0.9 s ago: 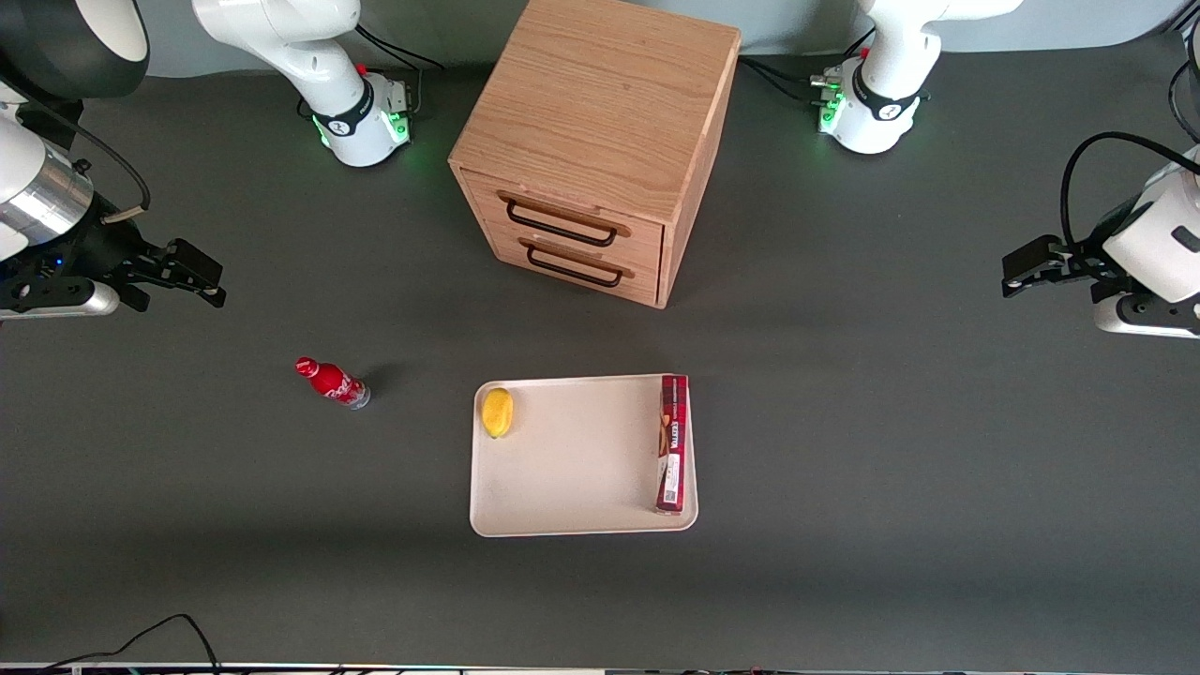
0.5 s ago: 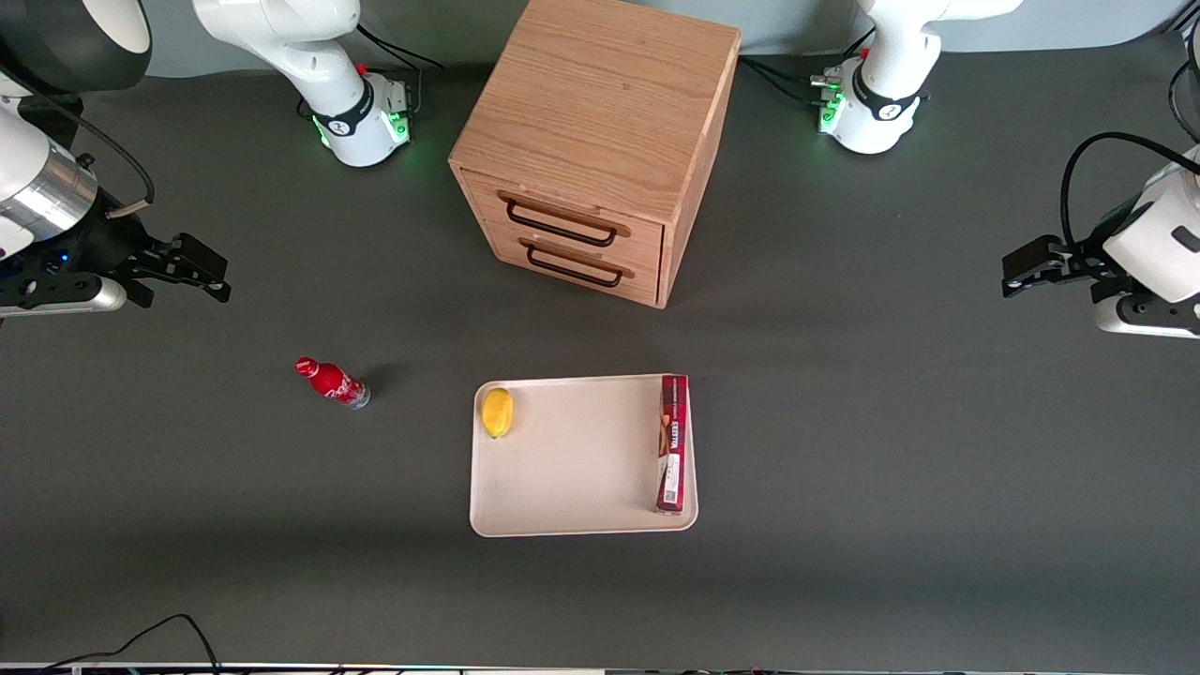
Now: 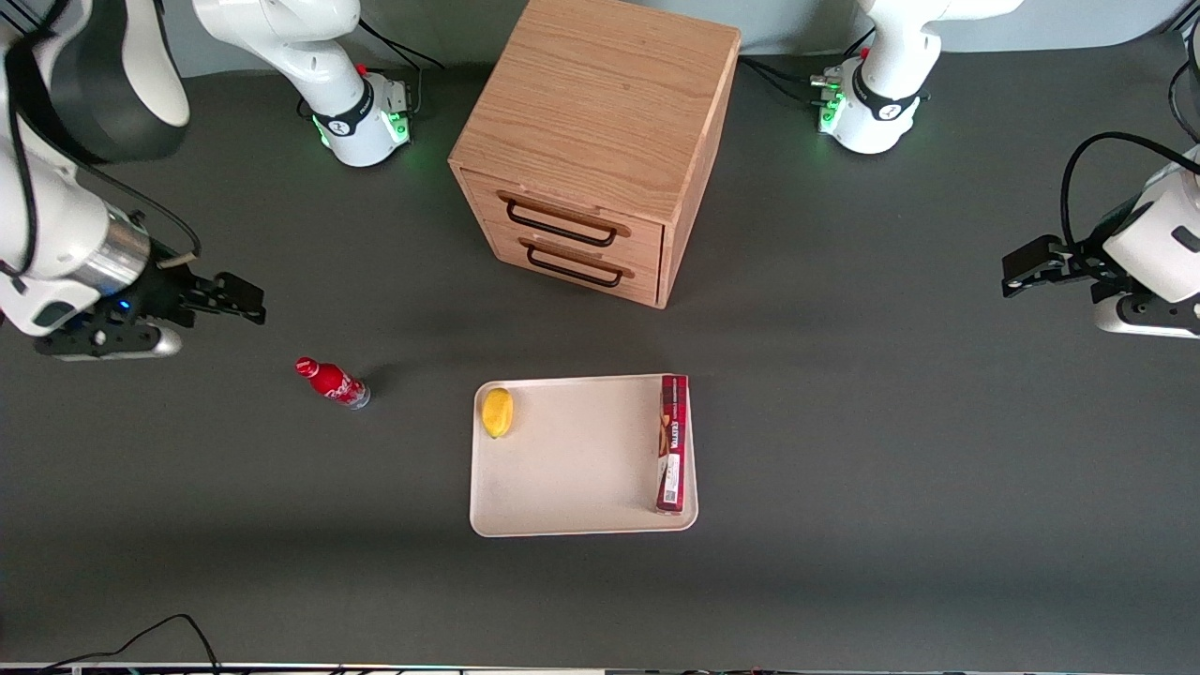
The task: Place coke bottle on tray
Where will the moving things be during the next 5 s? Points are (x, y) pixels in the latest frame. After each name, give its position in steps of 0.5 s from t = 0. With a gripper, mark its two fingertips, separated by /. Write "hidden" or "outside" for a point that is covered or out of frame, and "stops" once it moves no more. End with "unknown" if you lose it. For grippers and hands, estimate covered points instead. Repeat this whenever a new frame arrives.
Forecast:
red coke bottle: (336, 384) (336, 384) (336, 384) (336, 384) (339, 384) (338, 384) (304, 361) (245, 321) (294, 341) (433, 406) (479, 461)
gripper: (197, 322)/(262, 319) (265, 359)/(323, 354) (282, 367)/(337, 359) (285, 376)/(337, 368) (308, 376)/(331, 372) (310, 376)/(328, 373) (276, 358)/(296, 355) (195, 309)/(218, 307) (237, 330)/(261, 331) (407, 390)/(429, 394) (465, 459)/(485, 463)

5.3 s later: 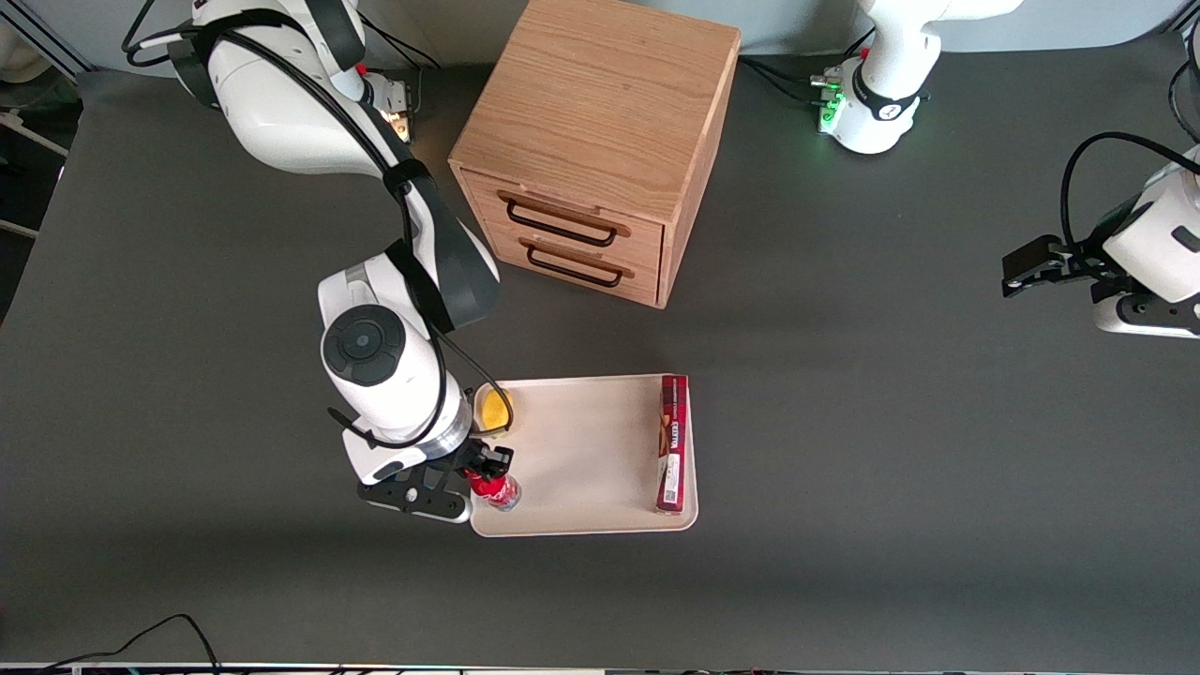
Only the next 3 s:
gripper: (469, 472)/(489, 476) (483, 484)/(502, 488) (486, 489)/(509, 493) (464, 483)/(521, 494) (423, 428)/(485, 440) (264, 335)/(331, 335) (160, 282)/(227, 284)

